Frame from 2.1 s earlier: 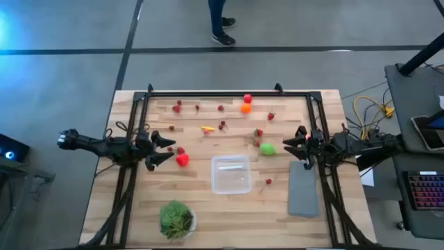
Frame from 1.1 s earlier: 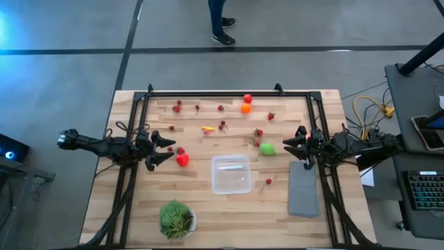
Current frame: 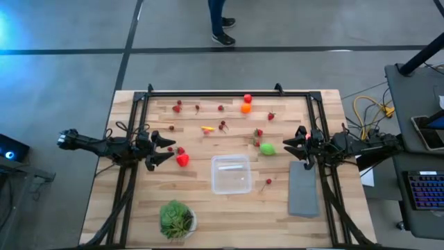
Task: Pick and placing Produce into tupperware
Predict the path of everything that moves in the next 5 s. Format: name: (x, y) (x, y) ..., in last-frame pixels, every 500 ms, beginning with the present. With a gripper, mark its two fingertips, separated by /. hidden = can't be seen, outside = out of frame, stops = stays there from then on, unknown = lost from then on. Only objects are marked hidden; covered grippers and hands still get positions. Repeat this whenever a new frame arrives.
robot's left gripper: (176, 144)/(176, 155) (176, 144)/(176, 155) (176, 144)/(176, 155) (176, 144)/(176, 155) (176, 144)/(176, 155) (176, 143)/(175, 154) (170, 134)/(165, 141) (167, 126)/(168, 135) (171, 129)/(173, 138) stops
robot's right gripper: (283, 147)/(282, 142) (283, 147)/(282, 142) (285, 145)/(284, 140) (289, 134)/(289, 129) (292, 132)/(289, 130) (296, 121)/(294, 120) (306, 113)/(303, 111) (282, 115)/(285, 116) (290, 125)/(295, 123) (291, 135)/(293, 130) (291, 132)/(293, 121)

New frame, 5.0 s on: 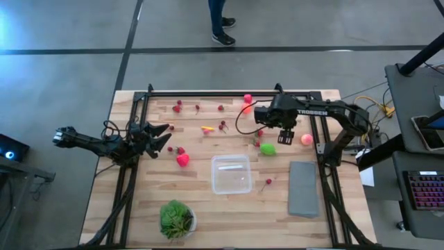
pink peach: (307, 140) (307, 140) (307, 140) (307, 140) (307, 140) (307, 140) (307, 140) (307, 140) (307, 140) (305, 143) (295, 153)
robot's right gripper: (291, 132)/(293, 121) (298, 139)/(307, 129) (309, 145)/(315, 135) (308, 145)/(312, 134) (305, 143)/(310, 133) (307, 144)/(312, 134) (309, 147)/(313, 137) (304, 147)/(310, 137) (306, 146)/(310, 138) (297, 149)/(304, 143) (286, 147)/(292, 140)

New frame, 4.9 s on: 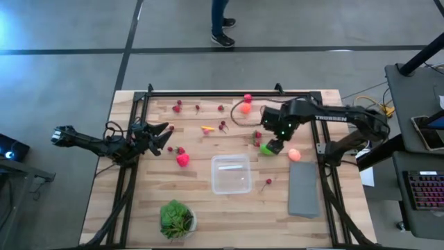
pink peach: (294, 155) (298, 144) hidden (296, 138) (297, 139) (296, 139) (296, 140) hidden hidden hidden (237, 164)
robot's left gripper: (170, 126)/(174, 133) (171, 127)/(175, 135) (171, 127)/(174, 135) (171, 127)/(174, 135) (170, 126)/(174, 134) (170, 126)/(174, 134) (170, 126)/(174, 134) (170, 126)/(174, 134) (170, 126)/(174, 134) (175, 132)/(177, 141) (177, 136)/(178, 146)
robot's right gripper: (277, 147)/(282, 140) (293, 148)/(301, 141) (294, 143)/(304, 136) (291, 138)/(303, 133) (290, 140)/(303, 136) (290, 140)/(301, 137) (291, 141)/(300, 139) (284, 140)/(292, 138) (256, 153)/(262, 149) (235, 174)/(240, 166) (234, 168)/(240, 157)

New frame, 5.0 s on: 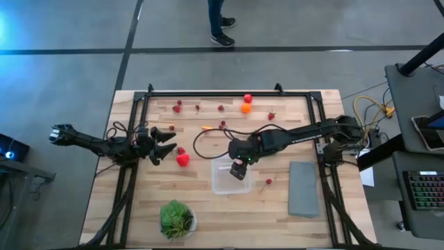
pink peach: (237, 164) (234, 170) (233, 172) stops
robot's left gripper: (177, 136)/(178, 146) (177, 136)/(178, 146) (174, 130)/(174, 137) (166, 118)/(168, 124) (166, 107)/(172, 116) (176, 120)/(184, 130) (165, 140)/(173, 148) (171, 136)/(174, 144) (170, 142)/(174, 150) (170, 144)/(173, 151) (169, 140)/(169, 149)
robot's right gripper: (235, 168)/(241, 157) (252, 164)/(259, 151) (254, 150)/(264, 139) (256, 146)/(267, 135) (267, 134)/(277, 123) (275, 120)/(285, 111) (272, 127)/(281, 117) (267, 125)/(276, 117) stops

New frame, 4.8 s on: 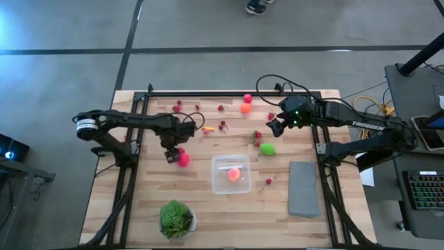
robot's left gripper: (170, 145)/(172, 153) (170, 139)/(170, 148) (170, 141)/(170, 150) (173, 143)/(173, 152) (171, 146)/(171, 154) (172, 148)/(172, 152) (172, 147)/(172, 149) (195, 140)/(196, 142) (222, 169)/(222, 171) (227, 165)/(228, 173) (186, 151)/(195, 152)
robot's right gripper: (267, 124)/(276, 116) (267, 124)/(276, 117) (267, 124)/(276, 117) (267, 123)/(277, 116) (267, 123)/(277, 116) (267, 123)/(277, 116) (267, 123)/(277, 115) (267, 123)/(277, 116) (268, 130)/(276, 123) (272, 136)/(280, 128) (271, 133)/(280, 125)

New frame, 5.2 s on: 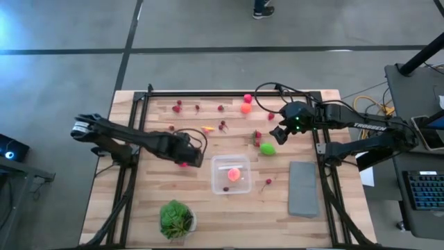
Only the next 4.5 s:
robot's left gripper: (184, 156)/(193, 159) (177, 159)/(186, 163) (173, 160)/(185, 160) (175, 164)/(189, 161) (175, 157)/(190, 156) (178, 162)/(192, 161) stops

